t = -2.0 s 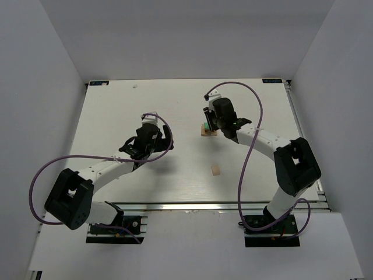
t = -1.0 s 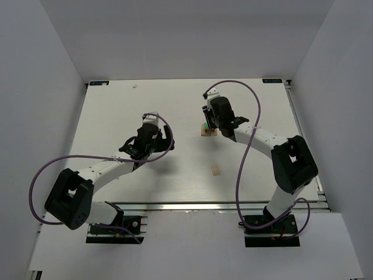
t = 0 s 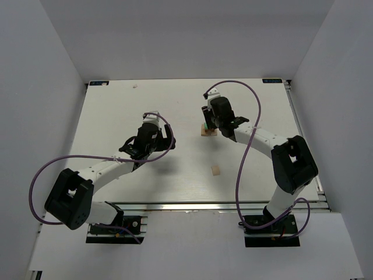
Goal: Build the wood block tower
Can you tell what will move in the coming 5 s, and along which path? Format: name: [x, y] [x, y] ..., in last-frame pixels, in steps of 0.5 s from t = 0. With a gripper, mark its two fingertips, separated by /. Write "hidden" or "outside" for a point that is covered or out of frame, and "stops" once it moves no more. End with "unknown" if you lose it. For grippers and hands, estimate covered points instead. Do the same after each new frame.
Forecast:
rounded natural wood block: [216, 170] [216, 170] [216, 170] [216, 170] [216, 170] hidden hidden [205, 144] hidden hidden hidden
robot's right gripper: [208, 120]/[216, 117] [203, 121]/[220, 115] [214, 117]/[233, 112] [214, 170]/[229, 163] [210, 178]/[224, 171] [211, 173]/[220, 170] [212, 170]/[218, 168] [203, 142]/[207, 137] [205, 118]/[205, 112] [209, 118]/[208, 112] [212, 117]/[212, 111]

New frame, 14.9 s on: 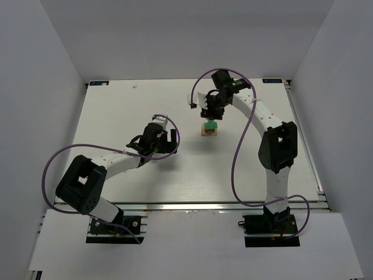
robot's left gripper: [160, 143]/[177, 145] [160, 143]/[177, 145] [161, 142]/[178, 144] [154, 140]/[172, 139] [162, 124]/[180, 122] [178, 117]/[195, 117] [186, 118]/[203, 119] [188, 116]/[205, 117] [188, 117]/[205, 118] [172, 117]/[190, 118] [156, 127]/[175, 126]
robot's right gripper: [210, 119]/[209, 109] [209, 120]/[208, 109] [208, 120]/[207, 102] [219, 118]/[233, 104] [236, 111]/[257, 108] [242, 117]/[262, 117] [244, 115]/[264, 115] [244, 115]/[264, 115] [244, 115]/[264, 115] [225, 122]/[241, 114] [217, 127]/[231, 118]

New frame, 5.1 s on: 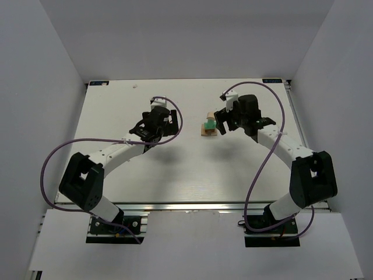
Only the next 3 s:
robot's left gripper: [156, 127]/[175, 126] [155, 127]/[174, 125] [154, 126]/[172, 125] [152, 125]/[171, 124] [151, 125]/[170, 124] [151, 125]/[170, 124] [141, 137]/[160, 132]
robot's right gripper: [217, 126]/[231, 117] [216, 121]/[230, 113] [215, 120]/[230, 112] [215, 120]/[229, 112] [214, 119]/[229, 110] [215, 116]/[231, 107] [228, 126]/[246, 124]

